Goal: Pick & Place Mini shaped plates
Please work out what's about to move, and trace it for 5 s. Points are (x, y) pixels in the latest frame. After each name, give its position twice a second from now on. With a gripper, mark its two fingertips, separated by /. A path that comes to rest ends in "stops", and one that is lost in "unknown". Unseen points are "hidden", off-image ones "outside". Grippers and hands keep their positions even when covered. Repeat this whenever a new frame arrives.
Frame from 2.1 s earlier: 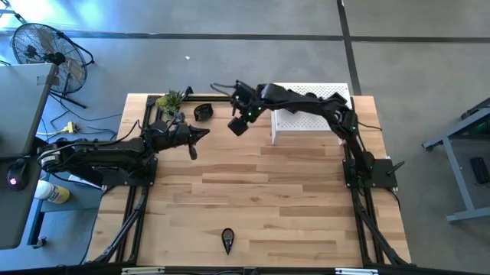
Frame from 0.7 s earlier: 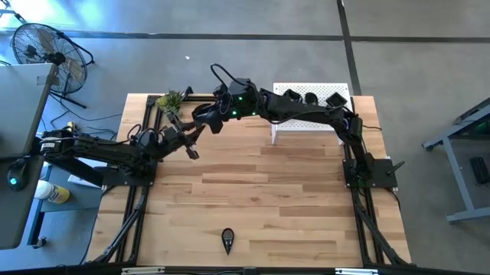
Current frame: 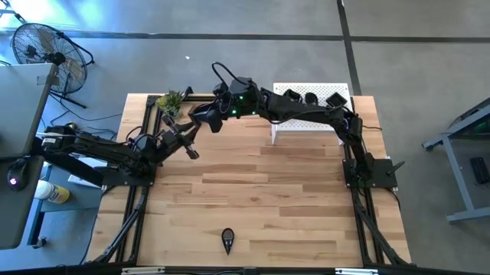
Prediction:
black square mini plate: (199, 122) (210, 157) (209, 181) (209, 182) hidden hidden hidden hidden hidden hidden hidden
robot's left gripper: (199, 120)/(201, 123) (199, 119)/(204, 126) (209, 132)/(209, 133) (209, 164)/(209, 167) (212, 174)/(208, 192) (213, 173)/(208, 191) (212, 177)/(209, 190) (211, 177)/(208, 187) (213, 179)/(209, 190) (218, 175)/(214, 186) (228, 155)/(228, 166)
robot's right gripper: (196, 115)/(201, 109) (196, 116)/(200, 109) (227, 134)/(227, 132) (247, 161)/(247, 161) (259, 161)/(259, 161) (259, 162)/(259, 162) (259, 162)/(259, 162) (259, 162)/(259, 162) (260, 166)/(260, 164) (266, 178)/(266, 170) (269, 173)/(270, 165)

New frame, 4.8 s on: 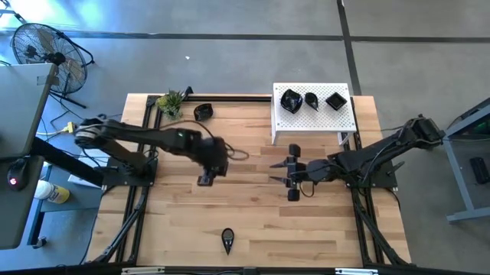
black square mini plate: hidden hidden hidden (239, 134) (240, 134) (240, 134) (240, 133) (237, 130) (241, 123) (284, 98) hidden
robot's left gripper: (223, 163)/(221, 175) (239, 141)/(238, 152) (241, 129)/(238, 138) (242, 128)/(238, 137) (242, 127)/(239, 137) (242, 127)/(239, 136) (243, 127)/(240, 137) (230, 124)/(228, 139) (219, 132)/(220, 134) (218, 137)/(218, 137) (219, 139)/(219, 139)
robot's right gripper: (270, 176)/(270, 168) (266, 165)/(267, 156) (260, 152)/(262, 145) (242, 147)/(243, 141) (242, 146)/(243, 141) (240, 142)/(240, 140) (241, 140)/(241, 140) (242, 137)/(242, 137) (246, 131)/(246, 131) (284, 108)/(284, 108) (308, 94)/(308, 94)

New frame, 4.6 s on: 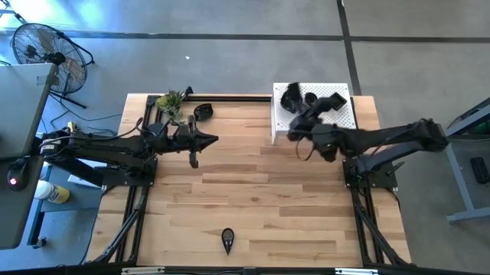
black square mini plate: (294, 92) hidden hidden hidden hidden hidden hidden (332, 97) (335, 99) stops
robot's right gripper: (295, 102)/(295, 102) (310, 95)/(310, 95) (330, 104)/(330, 104) (331, 99)/(331, 99) (332, 99)/(332, 99) (333, 100)/(334, 98) (332, 100)/(333, 100) (319, 93)/(320, 92) (319, 94)/(319, 94) (329, 95)/(329, 95) (331, 91)/(331, 91)

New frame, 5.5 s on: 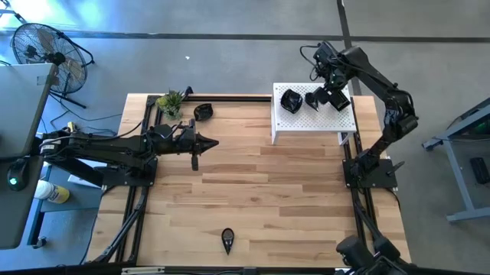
robot's right gripper: (334, 91)/(334, 91) (333, 92)/(333, 92) (339, 92)/(339, 92) (345, 98)/(345, 98) (347, 107)/(347, 107) (337, 102)/(337, 102) (336, 93)/(340, 89) (324, 91)/(324, 90) (329, 95)/(332, 92) (327, 102)/(330, 99) (326, 101)/(327, 100)

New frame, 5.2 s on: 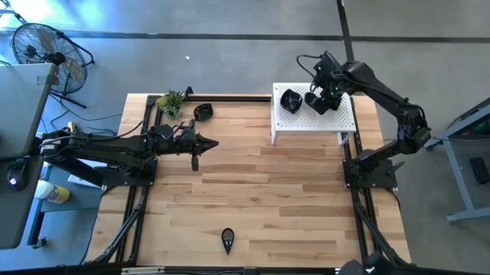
black leaf-shaped mini plate: (203, 112) (203, 112) (203, 112) (203, 112) (203, 112) (203, 112) (203, 112) (203, 112) (203, 113) (204, 115) (216, 126)
robot's left gripper: (219, 143)/(219, 143) (219, 143)/(219, 143) (219, 143)/(219, 143) (219, 143)/(219, 143) (219, 145)/(219, 145) (215, 129)/(215, 129) (210, 116)/(210, 117) (204, 103)/(208, 107) (201, 101)/(204, 105) (204, 110)/(205, 111) (207, 104)/(207, 104)
robot's right gripper: (327, 97)/(327, 97) (332, 98)/(332, 98) (330, 100)/(332, 98) (330, 103)/(330, 103) (307, 104)/(307, 104) (295, 126)/(295, 126) (286, 143)/(286, 143) (285, 149)/(285, 149) stops

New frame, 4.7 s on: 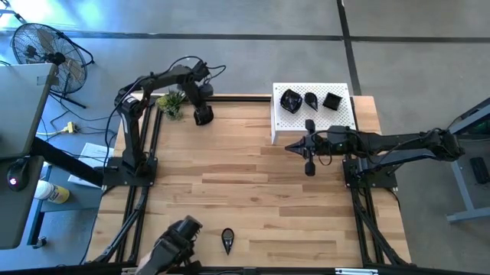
black leaf-shaped mini plate: (204, 115) (224, 134) (244, 152) (257, 164) (258, 169) (259, 170) (259, 170) (259, 170) (258, 171) (255, 173) (254, 173)
robot's left gripper: (203, 110)/(203, 110) (215, 109)/(216, 109) (247, 157)/(248, 157) (256, 159)/(256, 159) (256, 159)/(257, 160) (254, 155)/(256, 159) (243, 155)/(243, 155) (237, 141)/(238, 141) stops
robot's right gripper: (285, 148)/(285, 148) (286, 148)/(286, 148) (287, 162)/(287, 162) (289, 171)/(289, 171) (289, 171)/(289, 171) (289, 171)/(289, 171) (282, 169)/(282, 169) (273, 170)/(276, 167) (269, 169)/(272, 168) (264, 170)/(266, 169) (259, 173)/(262, 172)

